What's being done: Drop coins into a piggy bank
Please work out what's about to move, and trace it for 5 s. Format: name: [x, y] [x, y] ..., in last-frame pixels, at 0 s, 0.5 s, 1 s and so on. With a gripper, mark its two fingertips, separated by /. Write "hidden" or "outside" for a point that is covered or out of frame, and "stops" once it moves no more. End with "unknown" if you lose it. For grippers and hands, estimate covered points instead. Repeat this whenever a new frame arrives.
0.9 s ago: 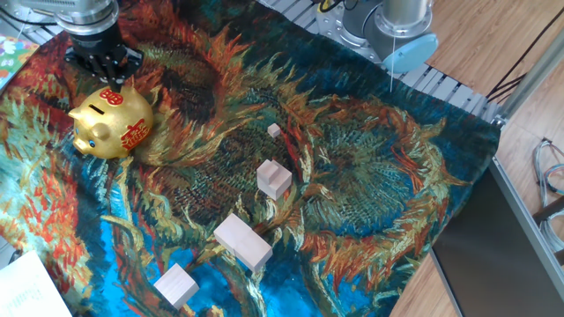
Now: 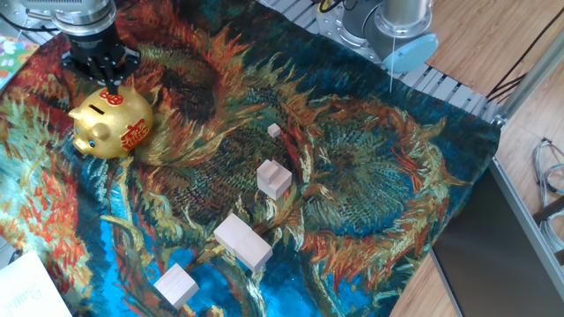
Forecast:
small coin: [113, 92] [106, 97] [100, 100] [95, 105] [92, 109] [91, 113] [91, 116] [95, 117] [97, 117] stops
gripper: [117, 94]/[116, 94] [113, 98]/[113, 98] [105, 99]/[104, 99] [100, 105]/[99, 105] [98, 110]/[97, 110] [93, 114]/[92, 114] [94, 118]/[94, 118] [98, 118]/[97, 118] [101, 118]/[100, 118] stops

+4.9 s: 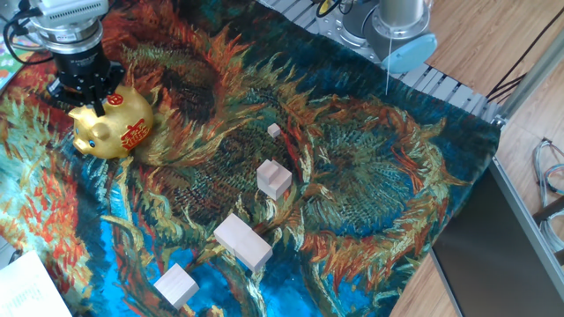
gripper: [103, 116]/[102, 116] [105, 116]/[104, 117] [112, 113]/[90, 122] [108, 114]/[90, 120] [97, 110]/[96, 110] [94, 109]/[93, 109] [109, 120]/[108, 120] [119, 119]/[118, 119] [141, 135]/[140, 135] [151, 148]/[150, 148] [166, 167]/[165, 167]

